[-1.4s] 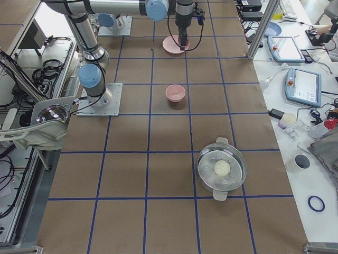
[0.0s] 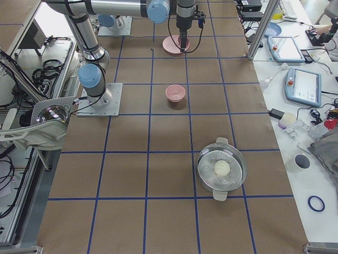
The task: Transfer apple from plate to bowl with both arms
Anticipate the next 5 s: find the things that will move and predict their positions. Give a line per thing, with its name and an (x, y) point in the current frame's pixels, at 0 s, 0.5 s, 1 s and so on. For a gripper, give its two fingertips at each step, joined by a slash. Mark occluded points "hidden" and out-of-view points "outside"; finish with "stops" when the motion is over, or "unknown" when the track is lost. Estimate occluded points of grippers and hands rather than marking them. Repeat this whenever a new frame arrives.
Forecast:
pink bowl: (175, 93) (175, 93) (175, 93) (175, 93) (175, 93) (175, 93) (175, 93) (176, 90) (178, 81) (181, 71) (178, 69)
left gripper: (183, 52)/(183, 49) (182, 53)/(182, 50) (181, 55)/(181, 52) (181, 55)/(181, 52) (182, 66)/(182, 63) (183, 88)/(184, 84) (178, 99)/(179, 94) (176, 103)/(177, 98) (178, 92)/(179, 88) (180, 82)/(181, 79) (177, 79)/(178, 75)

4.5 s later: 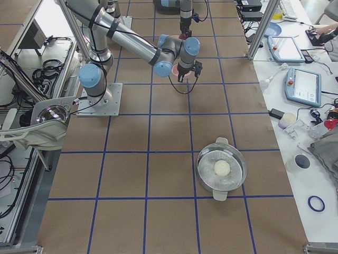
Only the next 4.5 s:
red apple: (183, 38) hidden hidden hidden hidden (174, 65) stops
pink bowl: (181, 71) (178, 69) (175, 66) stops
left gripper: (180, 82)/(181, 79) (177, 79)/(178, 75) (174, 75)/(175, 72) (181, 81)/(182, 78) (187, 86)/(188, 82) (188, 84)/(189, 81) (188, 81)/(188, 77) (186, 72)/(186, 69) (184, 61)/(184, 57) (181, 49)/(181, 46)
right gripper: (181, 36)/(188, 39) (180, 38)/(188, 40) (180, 41)/(189, 42) (175, 50)/(183, 50) (170, 59)/(179, 59) (170, 61)/(180, 61) (171, 52)/(181, 52) outside outside outside

